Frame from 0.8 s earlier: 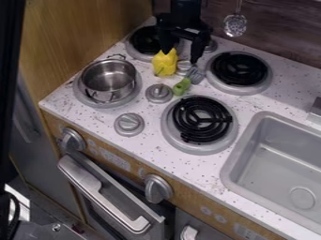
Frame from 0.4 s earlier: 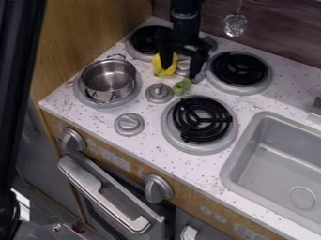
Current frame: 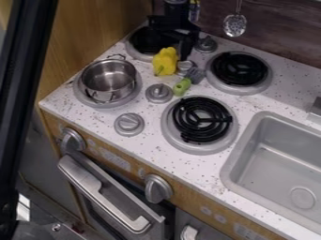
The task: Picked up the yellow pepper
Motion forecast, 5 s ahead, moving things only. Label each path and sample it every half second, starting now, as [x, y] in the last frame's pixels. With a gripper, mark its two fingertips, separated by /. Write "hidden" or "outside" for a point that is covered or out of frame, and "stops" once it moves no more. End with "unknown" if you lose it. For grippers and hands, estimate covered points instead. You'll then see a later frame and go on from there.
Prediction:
grey oven door with silver handle: [116, 204] [116, 204] [116, 204] [116, 204] [116, 204] [116, 204] [116, 204] [116, 204] [117, 203] [120, 201] [122, 199]
black robot gripper: [156, 53]/[182, 60] [150, 57]/[177, 63] [149, 62]/[176, 66] [153, 64]/[177, 68] [157, 62]/[174, 66] [168, 58]/[179, 61] [165, 55]/[187, 59] [158, 55]/[187, 59] [157, 56]/[186, 60] [152, 66]/[180, 71] [147, 75]/[175, 80]

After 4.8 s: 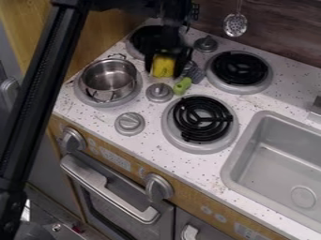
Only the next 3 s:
black robot gripper: [148, 73]/[176, 78] [145, 80]/[173, 85] [144, 81]/[173, 86] [147, 75]/[176, 80] [150, 67]/[179, 72] [152, 62]/[180, 67] [152, 70]/[179, 75]

